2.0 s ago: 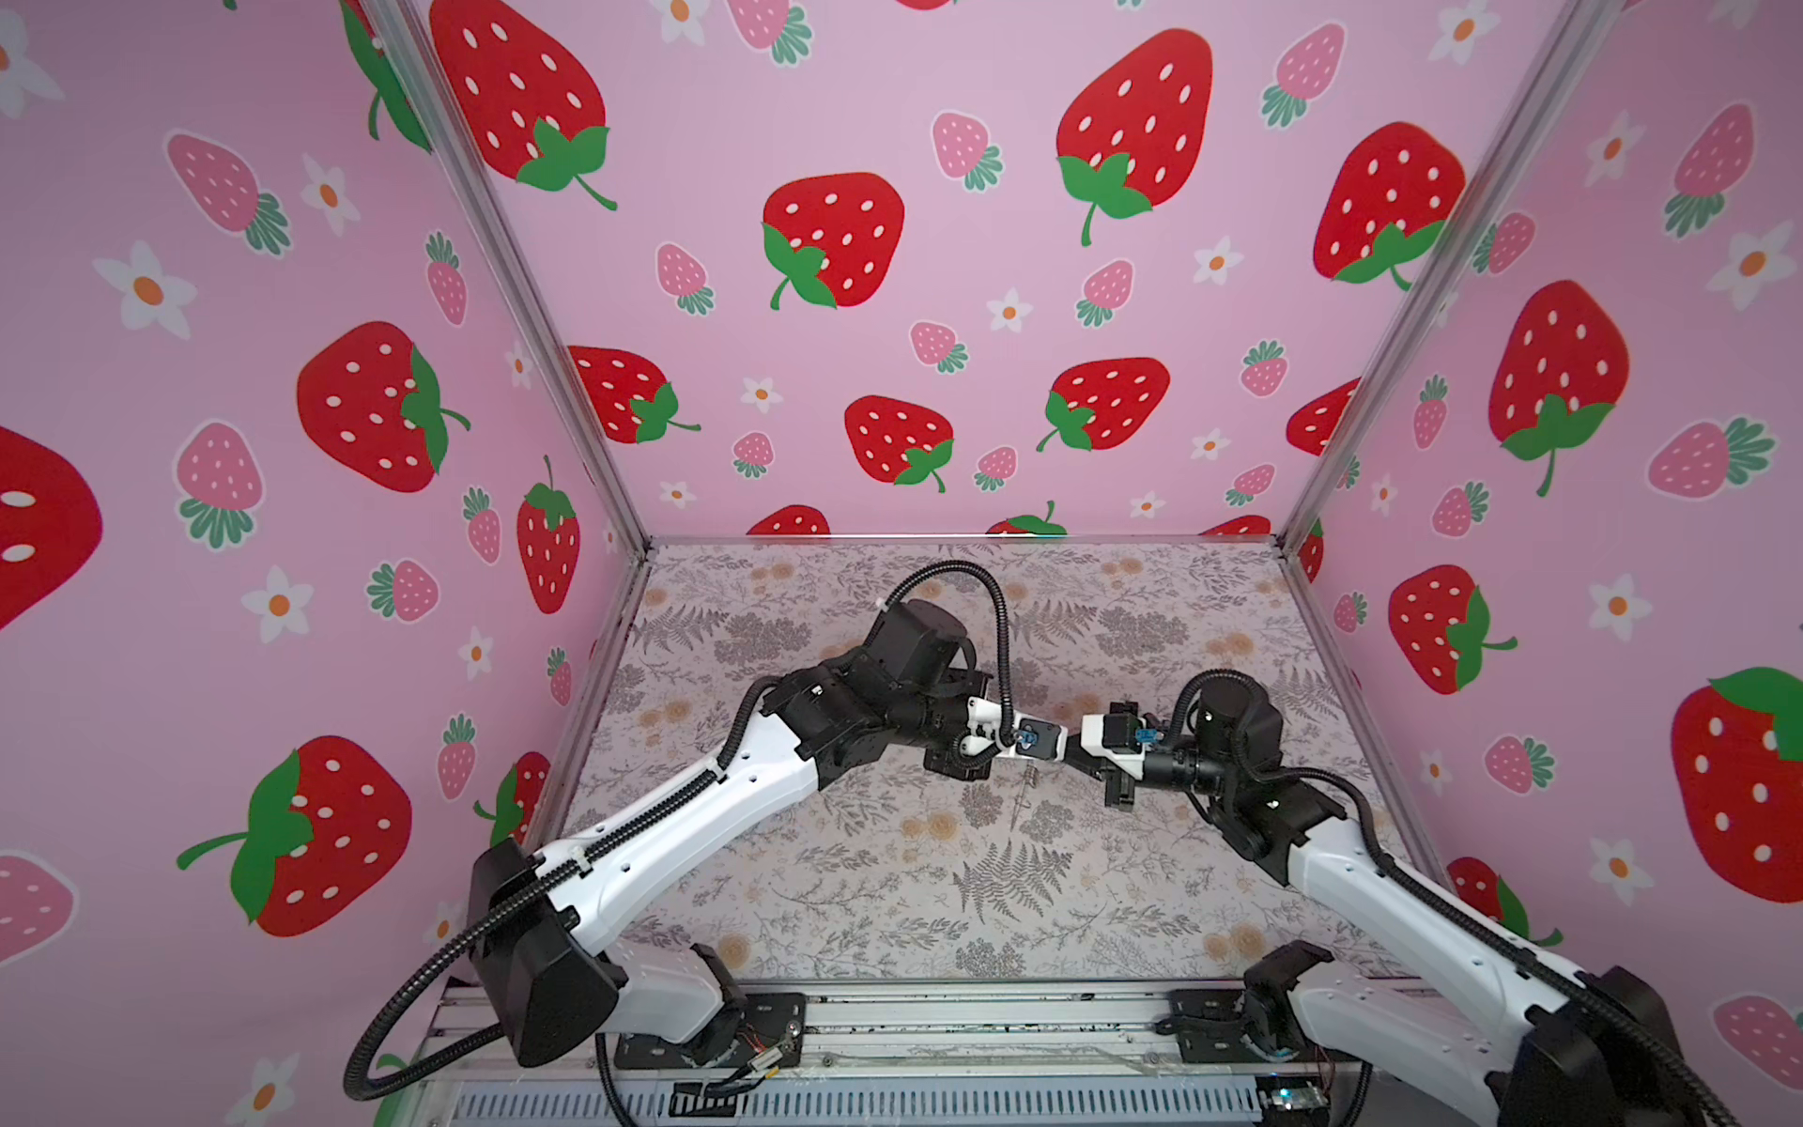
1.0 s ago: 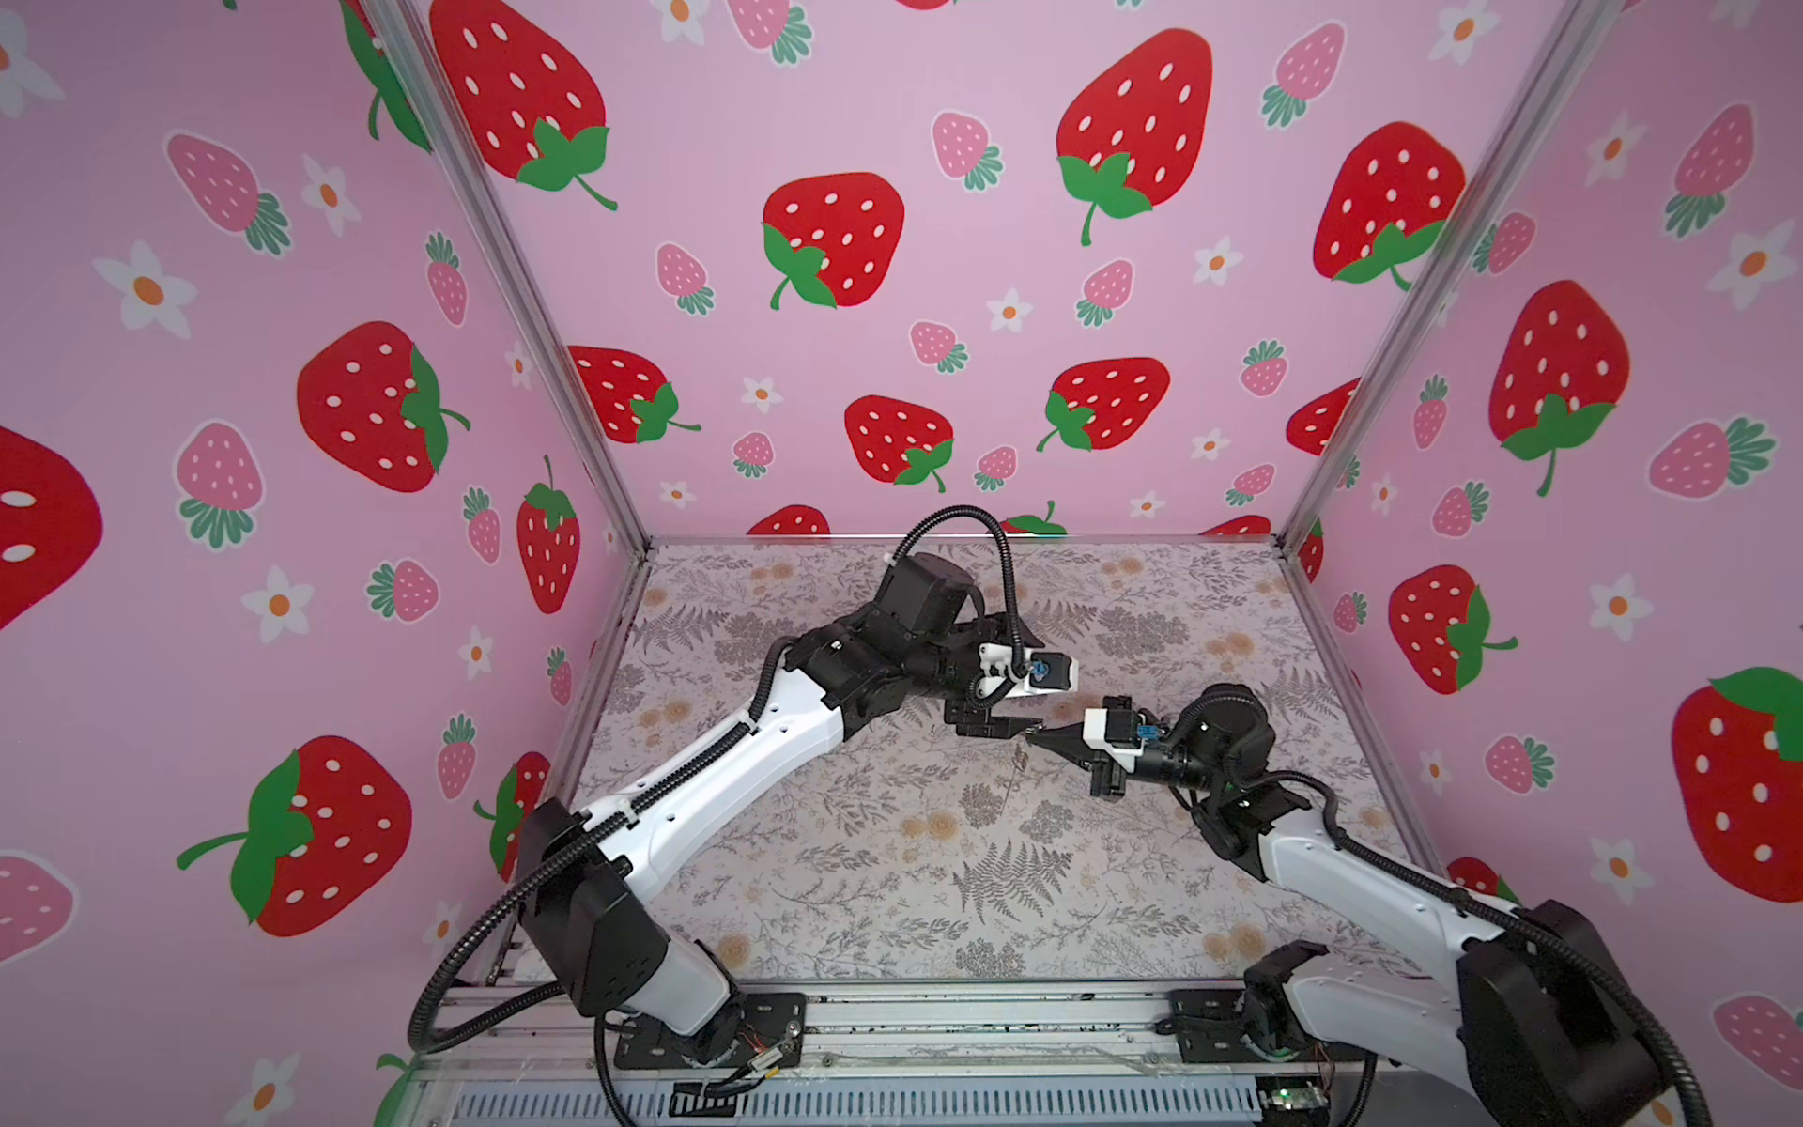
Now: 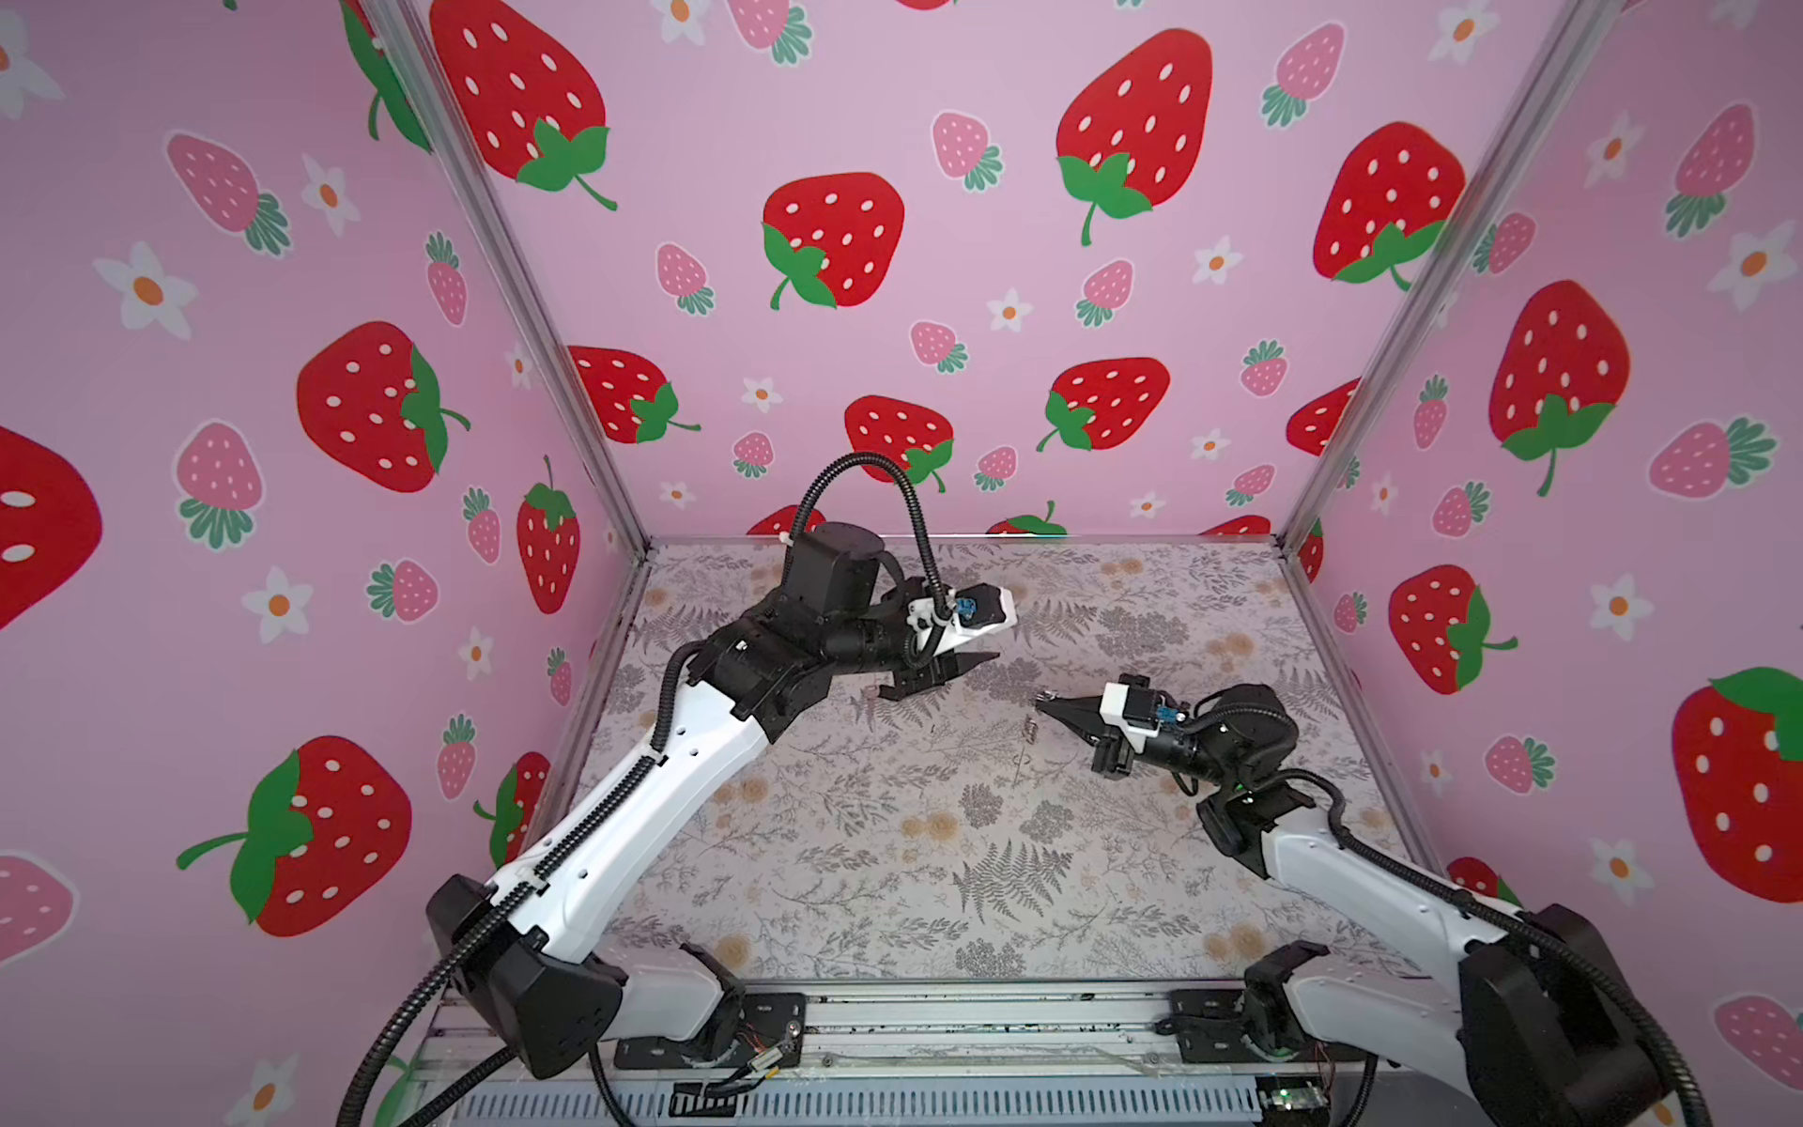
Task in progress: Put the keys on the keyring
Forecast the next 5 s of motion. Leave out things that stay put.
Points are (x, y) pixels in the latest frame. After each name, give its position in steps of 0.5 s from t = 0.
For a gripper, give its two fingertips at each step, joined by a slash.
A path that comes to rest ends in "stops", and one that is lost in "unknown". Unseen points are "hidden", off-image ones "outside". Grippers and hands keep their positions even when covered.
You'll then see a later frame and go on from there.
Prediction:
large metal keyring: (1031, 733) (1028, 733) (1028, 733) (1031, 733) (1030, 733) (1027, 734) (1023, 738) (1020, 756) (1006, 780) (986, 786) (986, 794)
robot's left gripper: (988, 616)/(995, 655) (1012, 661)/(1017, 693) (1028, 682)/(1031, 707) (1031, 685)/(1033, 701) (1035, 688)/(1036, 698) (1038, 695)/(1038, 696) (1032, 700)/(1032, 701) (1025, 708)/(1025, 709) (1005, 736)/(1005, 737) (988, 757)/(988, 757) (990, 751)/(990, 751)
robot's right gripper: (1038, 700)/(1038, 700) (1041, 693)/(1041, 693) (1042, 695)/(1042, 694) (1041, 696)/(1041, 696) (1041, 696)/(1041, 696) (1041, 699)/(1044, 688) (1062, 701)/(1069, 684) (1062, 708)/(1072, 681) (1064, 726)/(1073, 704) (1075, 719)/(1088, 697) (1043, 769)/(1049, 737)

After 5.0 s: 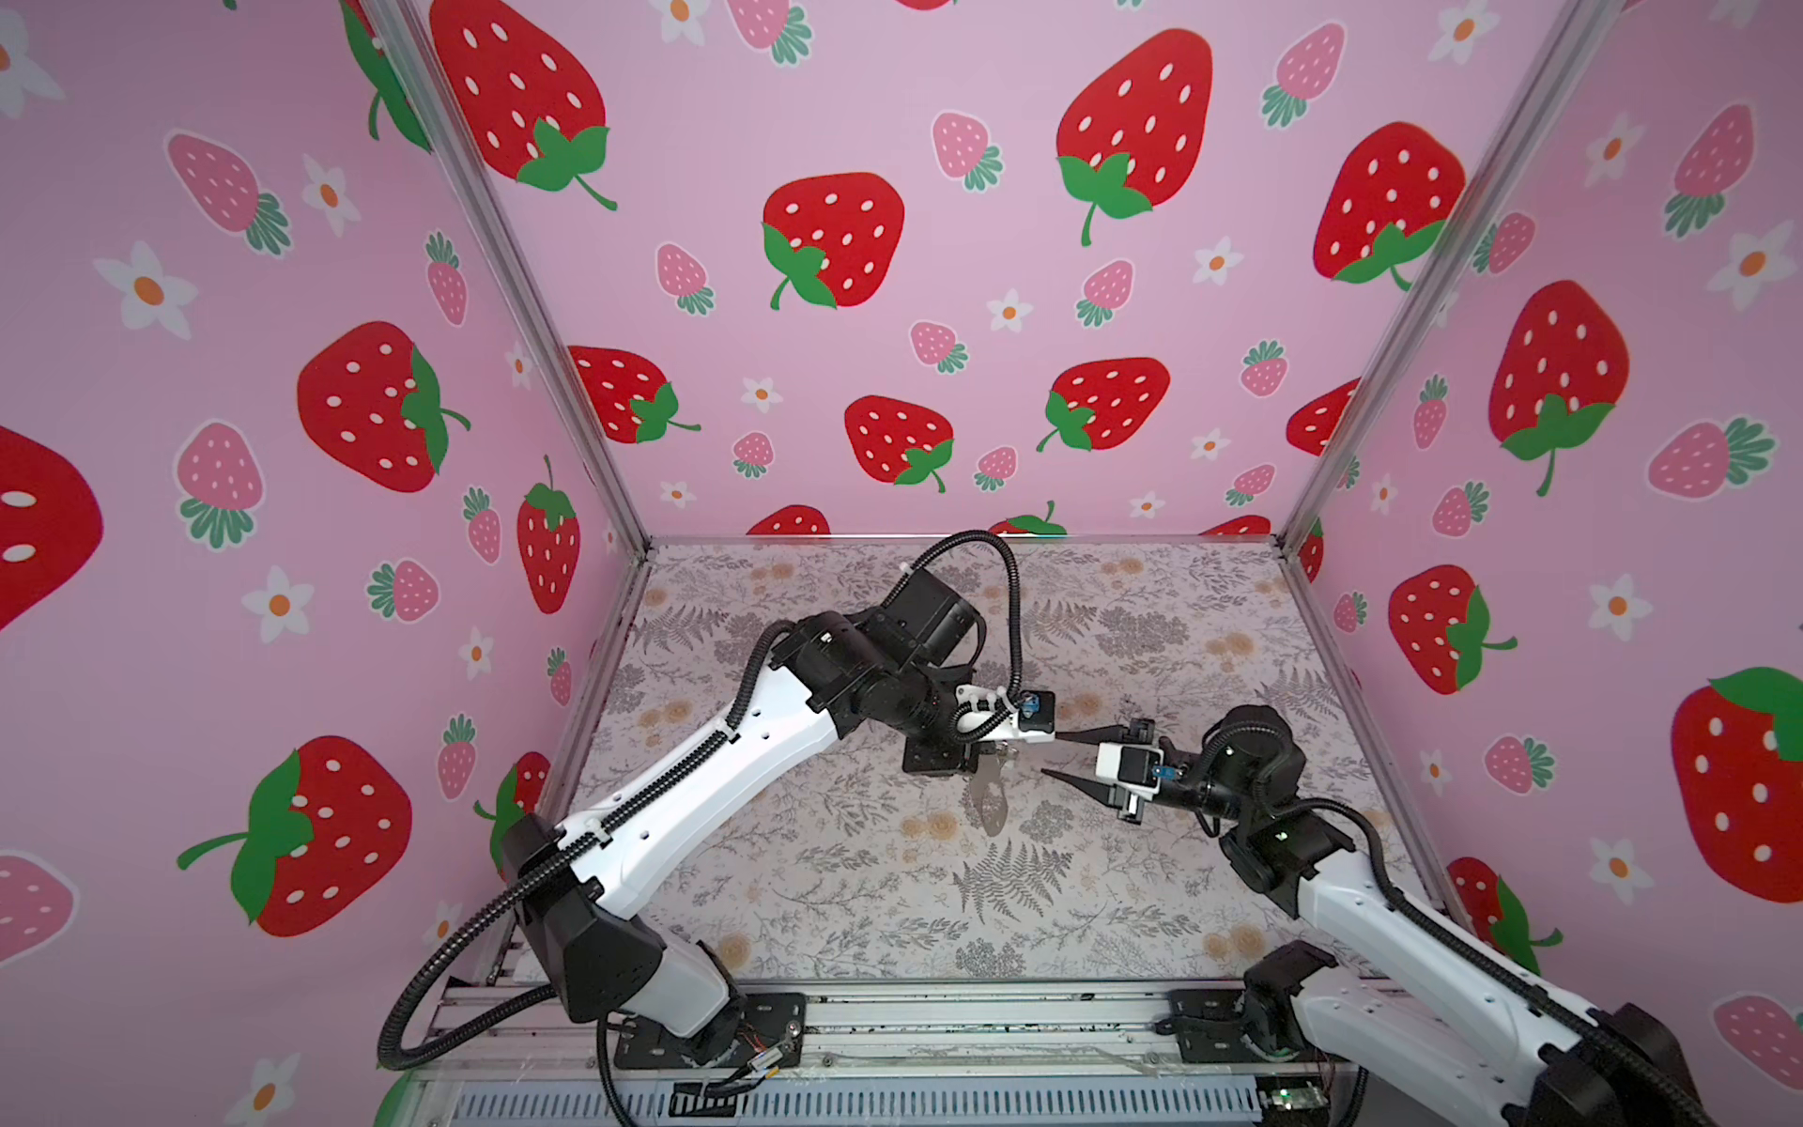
large metal keyring: (986, 795) (998, 794) (1001, 786) (1014, 780) (1008, 771) (1000, 761) (1003, 760) (1006, 754) (1008, 752) stops
robot's left gripper: (991, 751)/(991, 751) (1002, 747)/(1002, 748) (1006, 747)/(1006, 747) (1010, 735)/(1010, 736) (1014, 723)/(1014, 723) (1013, 717)/(1013, 718) stops
robot's right gripper: (1042, 769)/(1047, 736) (1018, 782)/(1021, 745) (1016, 757)/(1021, 733) (1021, 740)/(1022, 736) (1027, 742)/(1035, 720) (1041, 725)/(1048, 707) (1035, 723)/(1040, 709) (1035, 724)/(1040, 710) (1032, 722)/(1036, 709) stops

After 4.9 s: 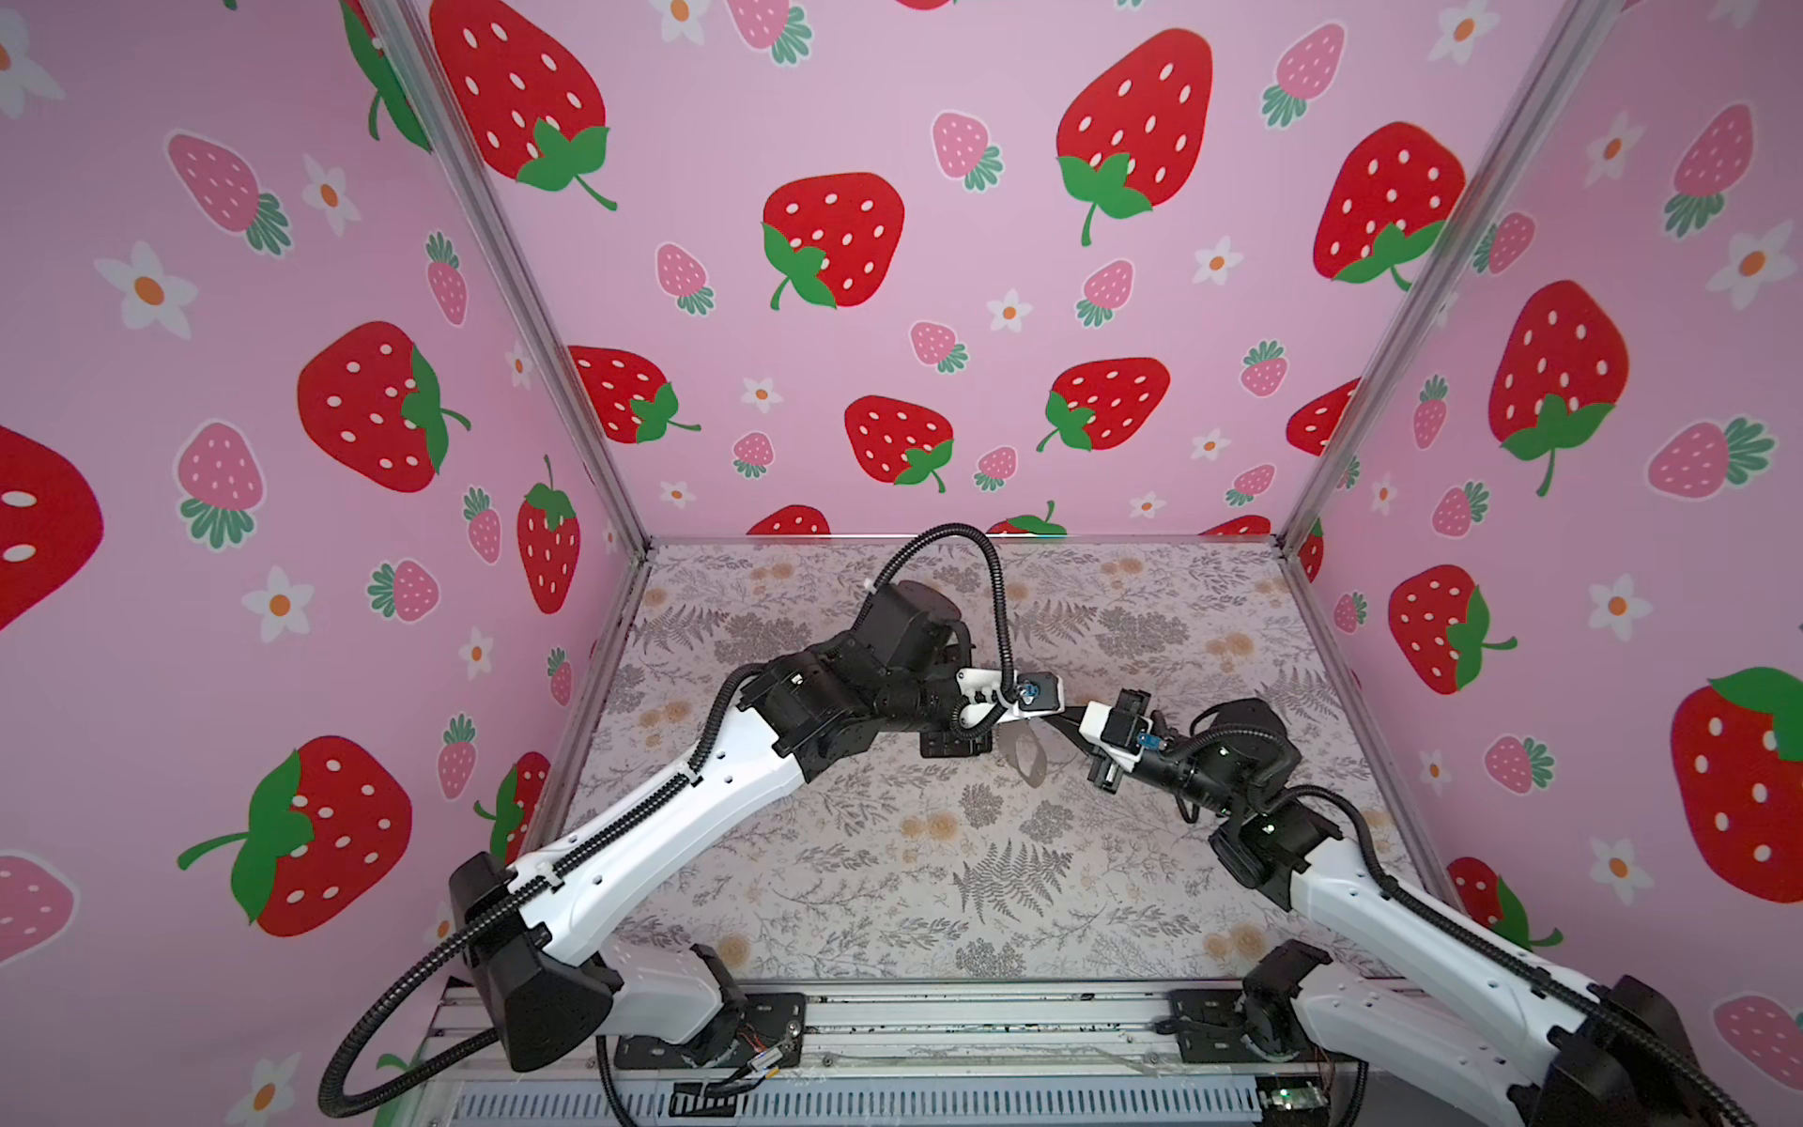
robot's left gripper: (1012, 704)/(1012, 705) (1015, 700)/(1015, 701) (1022, 693)/(1022, 694) (1025, 685)/(1025, 685) stops
robot's right gripper: (1033, 710)/(1034, 706) (1034, 707)/(1034, 707) (1041, 699)/(1041, 698) (1049, 692)/(1050, 692) (1048, 691)/(1048, 691) (1052, 682)/(1052, 682) (1050, 685)/(1057, 674) (1052, 687)/(1061, 673) (1049, 691)/(1050, 688) stops

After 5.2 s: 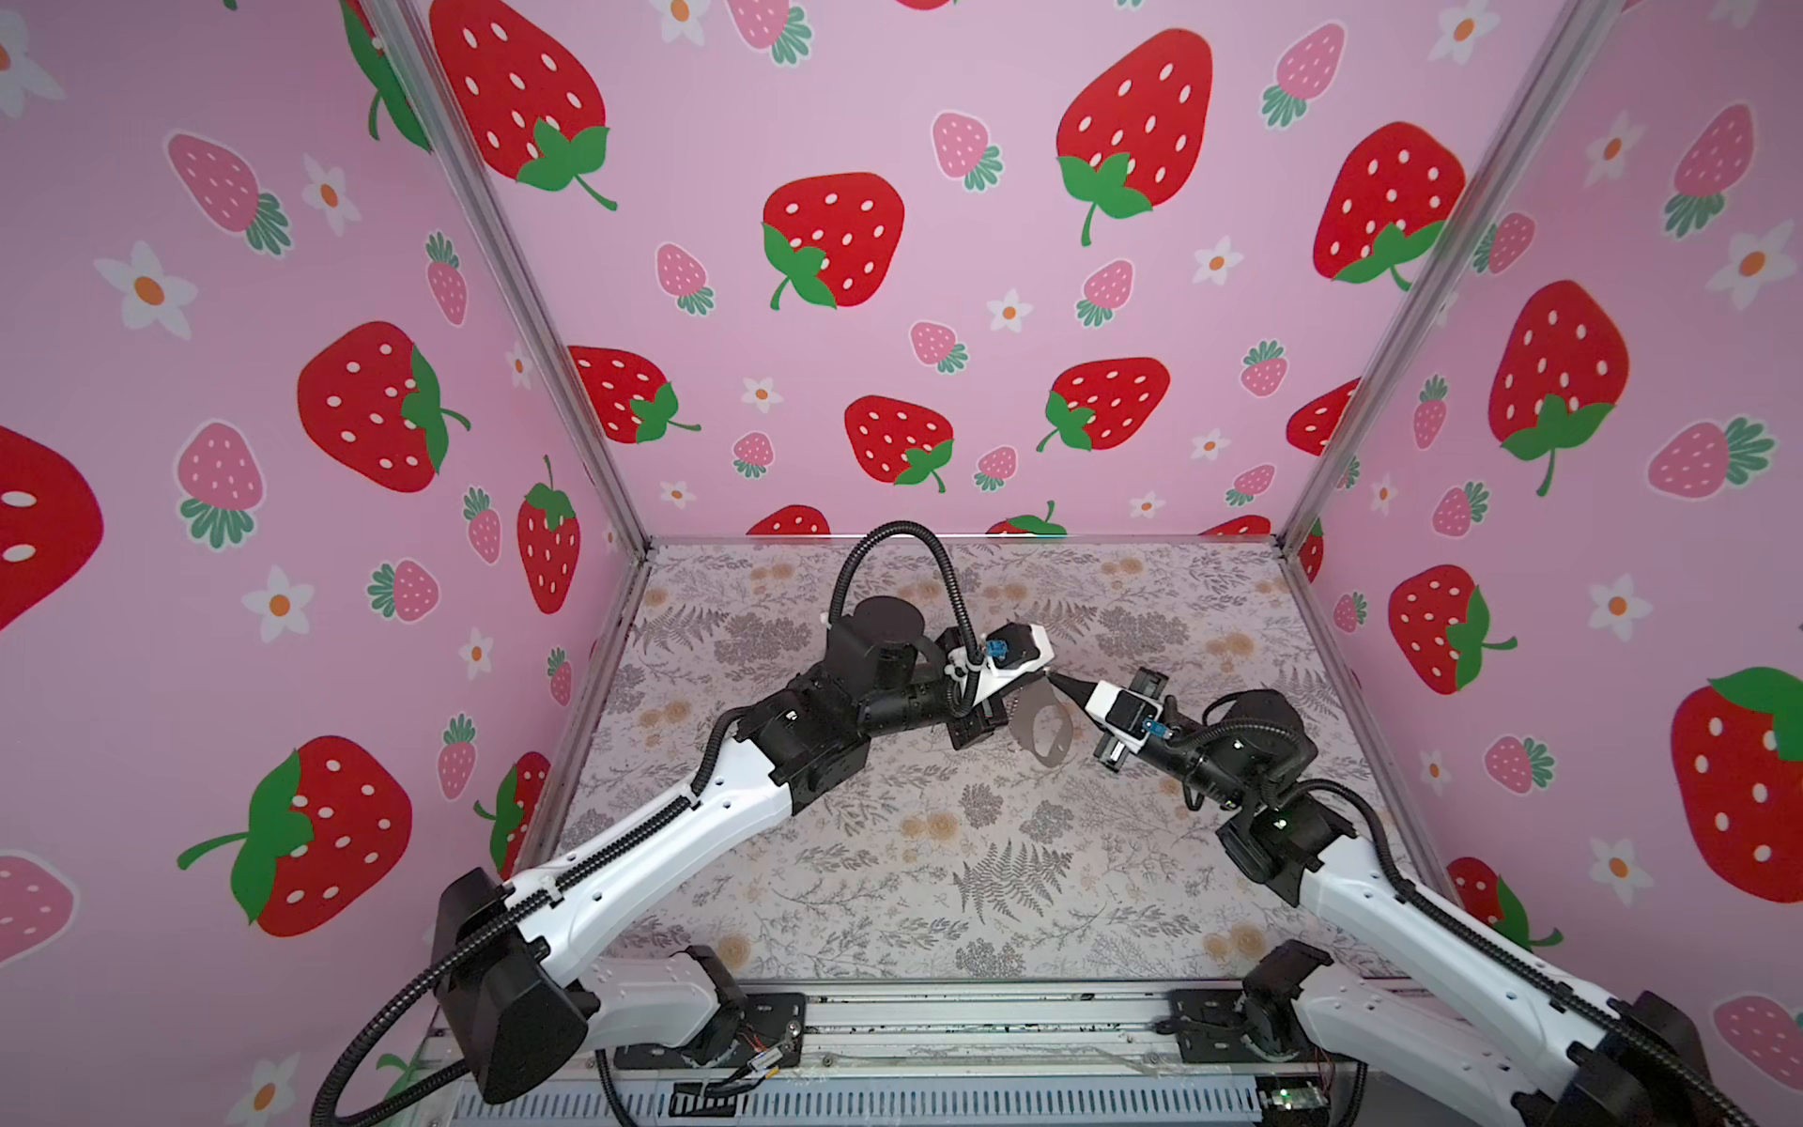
robot's right gripper: (1047, 678)/(1047, 678) (1051, 673)/(1052, 671) (1079, 674)/(1091, 655) (1059, 690)/(1065, 676) stops

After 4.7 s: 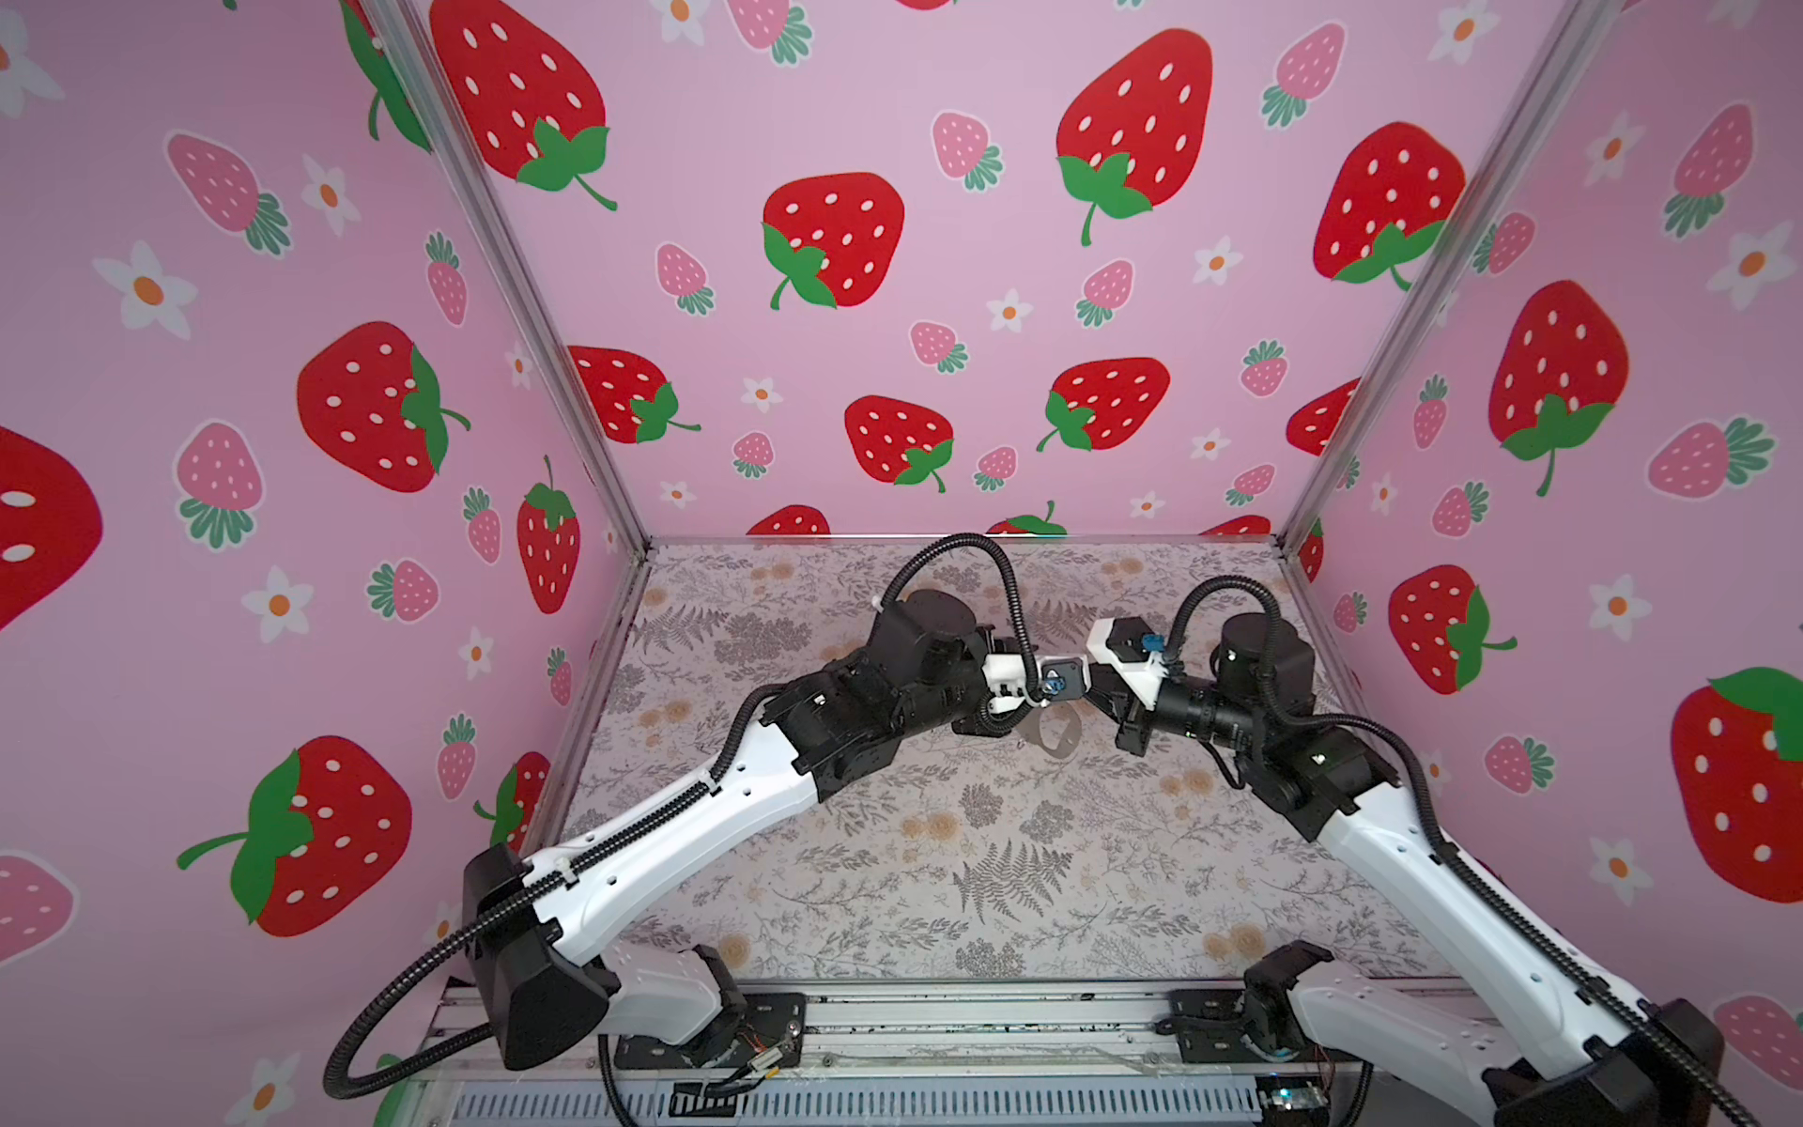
robot's left gripper: (1034, 648)/(1038, 672) (1040, 649)/(1044, 671) (1043, 653)/(1046, 668) (1048, 659)/(1048, 662) (1053, 665)/(1053, 666) (1062, 653)/(1062, 654) (1066, 649)/(1067, 650) (1075, 640)/(1076, 641) stops
robot's right gripper: (1057, 675)/(1057, 675) (1056, 675)/(1056, 675) (1055, 673)/(1055, 673) (1056, 672)/(1056, 672) (1069, 678)/(1080, 658) (1071, 676)/(1081, 657) (1078, 665)/(1087, 648) stops

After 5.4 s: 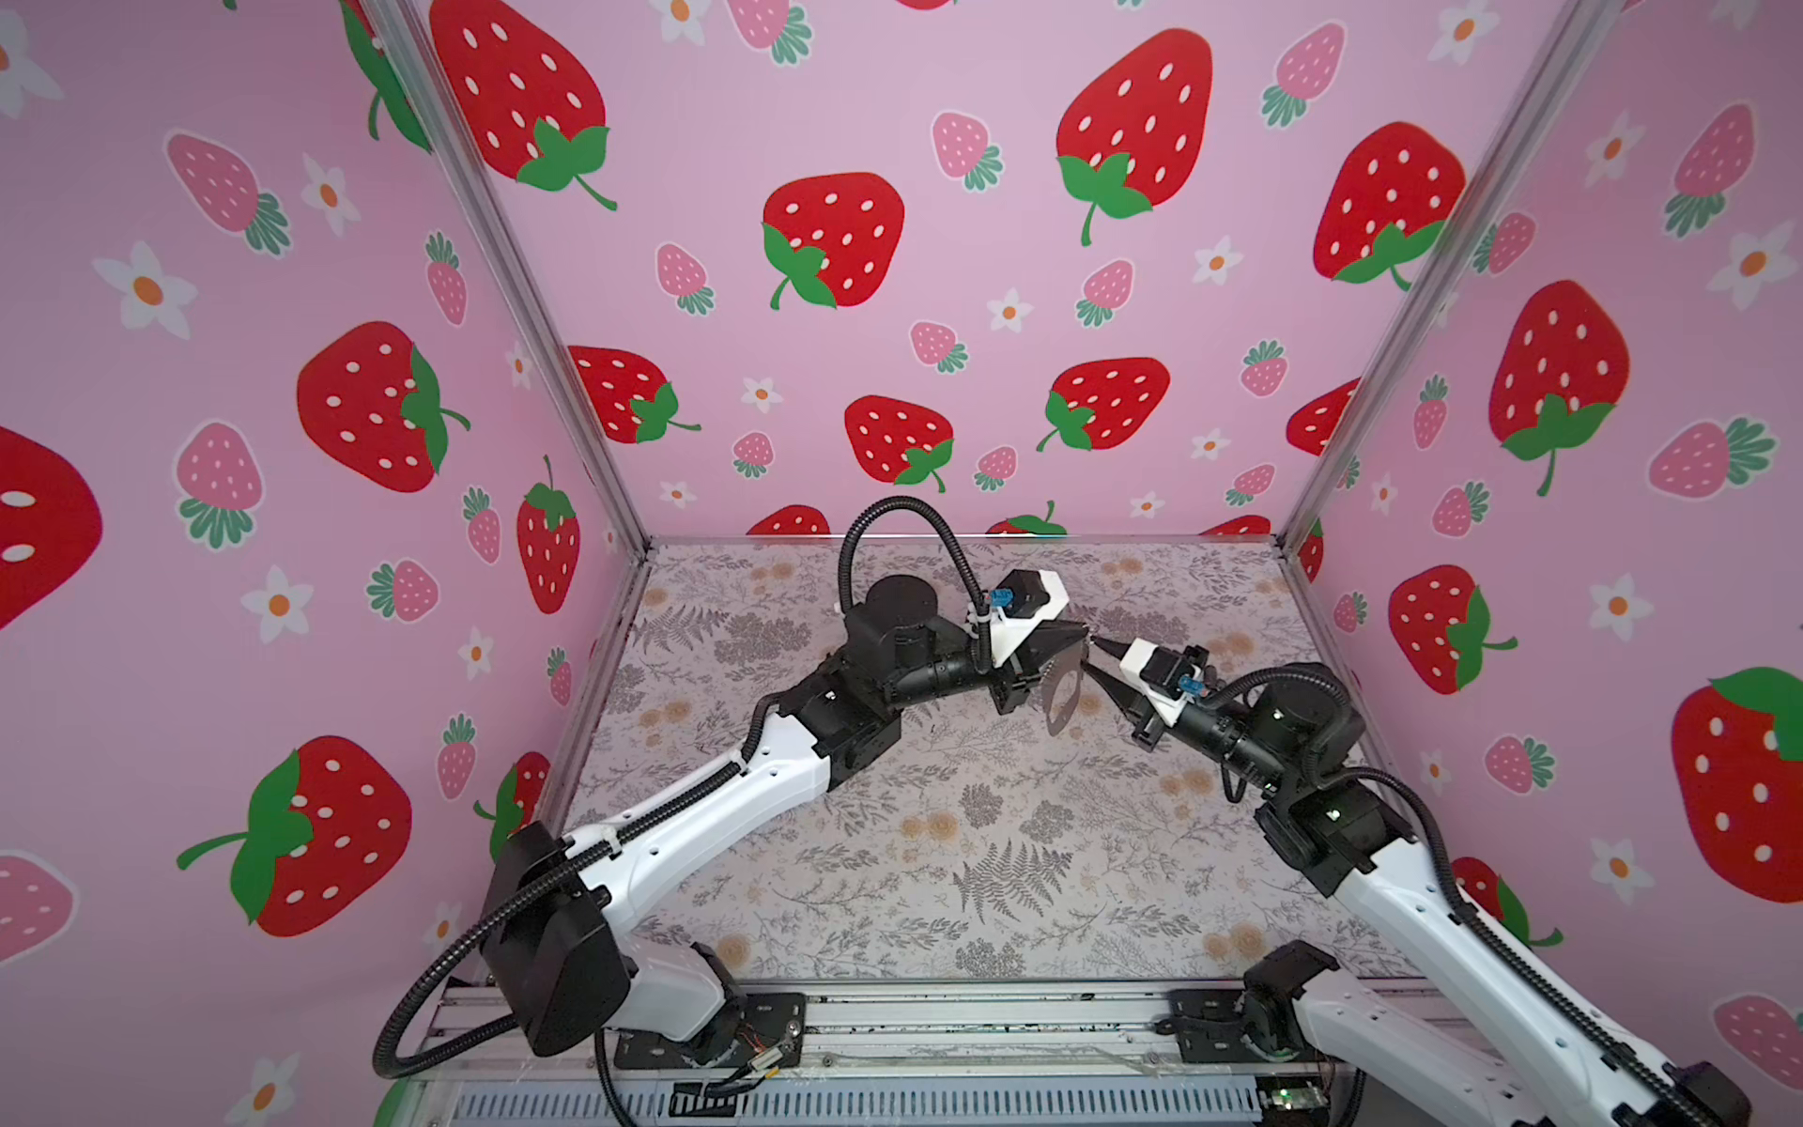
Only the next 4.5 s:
large metal keyring: (1065, 687) (1067, 682) (1075, 680) (1085, 679) (1070, 677) (1074, 663) (1085, 656) (1089, 665) stops
robot's left gripper: (1085, 629)/(1085, 629) (1092, 626)/(1092, 627) (1094, 628)/(1094, 629) (1098, 621)/(1098, 622) (1107, 603)/(1107, 603) stops
robot's right gripper: (1077, 661)/(1089, 642) (1078, 655)/(1087, 642) (1089, 644)/(1098, 633) (1092, 636)/(1095, 633) (1099, 625)/(1102, 622) (1093, 629)/(1106, 617) (1116, 641)/(1138, 624) (1107, 647)/(1134, 625) stops

